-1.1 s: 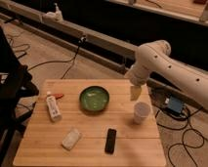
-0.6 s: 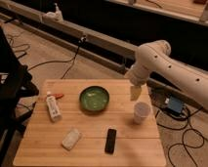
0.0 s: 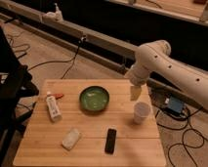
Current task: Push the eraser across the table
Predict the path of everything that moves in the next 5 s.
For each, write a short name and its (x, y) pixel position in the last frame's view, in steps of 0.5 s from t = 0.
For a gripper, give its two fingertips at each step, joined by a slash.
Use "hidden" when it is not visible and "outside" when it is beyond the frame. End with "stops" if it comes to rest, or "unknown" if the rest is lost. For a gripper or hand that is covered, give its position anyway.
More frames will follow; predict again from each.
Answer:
black rectangular eraser: (110, 141) (110, 141) (110, 141) (110, 141) (110, 141) (110, 141) (110, 141) (110, 141) (106, 137) (101, 136) (94, 135)
robot's right gripper: (133, 100)/(127, 79) (133, 100)/(127, 80) (131, 94)/(128, 86) (131, 96)/(131, 95) (128, 116)/(128, 115) (128, 118)/(127, 116) (124, 126)/(123, 125) (119, 141)/(119, 140) (117, 146)/(117, 145) (112, 140)/(111, 139) (101, 134)/(101, 133)

